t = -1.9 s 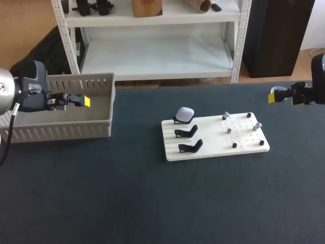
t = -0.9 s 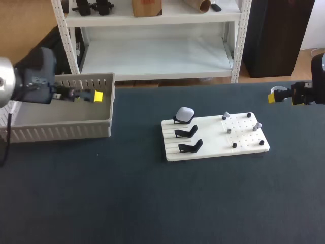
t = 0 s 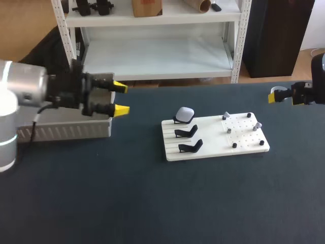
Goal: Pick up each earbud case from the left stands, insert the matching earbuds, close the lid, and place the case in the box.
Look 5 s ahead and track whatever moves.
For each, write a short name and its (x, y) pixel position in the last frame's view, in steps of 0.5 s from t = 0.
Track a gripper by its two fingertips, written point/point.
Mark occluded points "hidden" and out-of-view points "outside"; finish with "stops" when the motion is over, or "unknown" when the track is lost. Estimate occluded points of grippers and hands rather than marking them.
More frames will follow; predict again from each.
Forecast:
lavender earbud case: (185, 114) (185, 114) (185, 114) (185, 114) (185, 114) (185, 114) (185, 114) (185, 114) (185, 113) (184, 109) (179, 100)
robot's left gripper: (126, 90)/(128, 109) (148, 93)/(148, 112) (150, 93)/(148, 111) (149, 93)/(148, 111) (155, 96)/(159, 115) (165, 102)/(170, 120) (173, 105)/(179, 121) (181, 109)/(185, 122) (184, 113)/(187, 122) (186, 114)/(187, 118) (179, 99)/(180, 104)
robot's right gripper: (271, 100)/(293, 102) (271, 100)/(293, 102) (271, 100)/(293, 102) (271, 100)/(293, 102) (271, 100)/(293, 102) (271, 100)/(293, 102) (271, 100)/(293, 102) (271, 100)/(293, 102) (271, 100)/(293, 102) (271, 100)/(293, 102) (271, 106)/(293, 109)

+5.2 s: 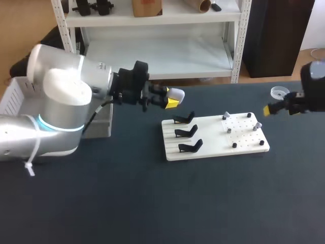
lavender earbud case: (175, 96) (174, 98) (175, 97) (180, 96) (185, 98) (189, 99) (188, 96) (185, 83) (186, 79) stops
robot's left gripper: (177, 97)/(177, 103) (175, 99)/(176, 105) (175, 99)/(176, 105) (183, 97)/(184, 103) (188, 100)/(189, 105) (190, 101)/(191, 107) (189, 99)/(190, 104) (189, 84)/(190, 89) stops
robot's right gripper: (266, 113)/(289, 112) (263, 109)/(285, 96) (225, 107)/(248, 88) (201, 107)/(223, 89) (193, 103)/(214, 86) (194, 100)/(215, 84) (203, 97)/(226, 81) (237, 116)/(260, 102) (247, 127)/(269, 113) (255, 133)/(269, 122) (259, 132)/(268, 125)

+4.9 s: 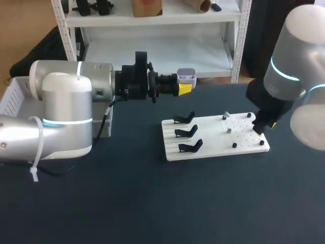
lavender earbud: hidden (258, 126) hidden hidden hidden hidden hidden hidden (247, 86) (237, 81) (220, 72)
robot's right gripper: (260, 133)/(269, 126) (255, 130)/(265, 124) (254, 131)/(264, 125) (257, 131)/(265, 126) (259, 129)/(263, 126) (257, 123)/(261, 121) (250, 92)/(254, 89) (248, 81)/(253, 78) (242, 89)/(248, 88) (242, 88)/(249, 89) (218, 75)/(223, 78)

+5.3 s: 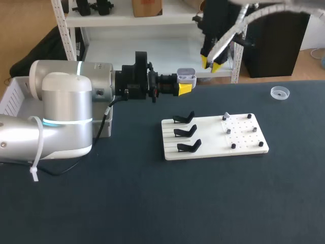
lavender earbud: (210, 66) (202, 66) (195, 68) (189, 70) (189, 71) (188, 72) (188, 73) (188, 76) stops
robot's right gripper: (209, 69)/(214, 72) (200, 70)/(205, 73) (199, 66)/(204, 69) (189, 71)/(193, 74) (189, 73)/(193, 76) (189, 72)/(193, 75) (189, 74)/(193, 77) (189, 77)/(193, 79) (188, 79)/(193, 82) (184, 66)/(196, 72) (195, 71)/(221, 79)

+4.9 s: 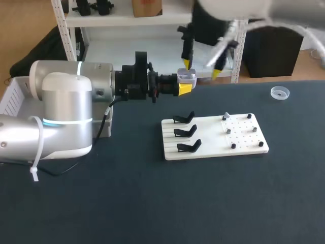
robot's right gripper: (192, 70)/(215, 77) (203, 79)/(237, 86) (214, 83)/(244, 95) (223, 107)/(251, 115) (225, 117)/(239, 121) (222, 118)/(234, 123) (214, 114)/(240, 124) (214, 113)/(239, 124) (219, 118)/(233, 124) (220, 116)/(232, 121) (222, 118)/(231, 122)

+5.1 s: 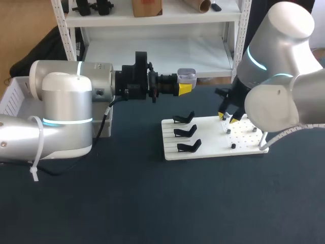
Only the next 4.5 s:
lavender earbud: (226, 115) (226, 115) (226, 115) (226, 115) (226, 115) (226, 115) (226, 115) (227, 116) (229, 109) (229, 88)
robot's right gripper: (223, 118)/(231, 121) (224, 119)/(230, 121) (224, 119)/(229, 120) (221, 117)/(235, 122) (221, 117)/(232, 120) (222, 118)/(231, 120) (223, 119)/(230, 121) (225, 118)/(230, 120) (227, 109)/(232, 110) (226, 91)/(231, 91)

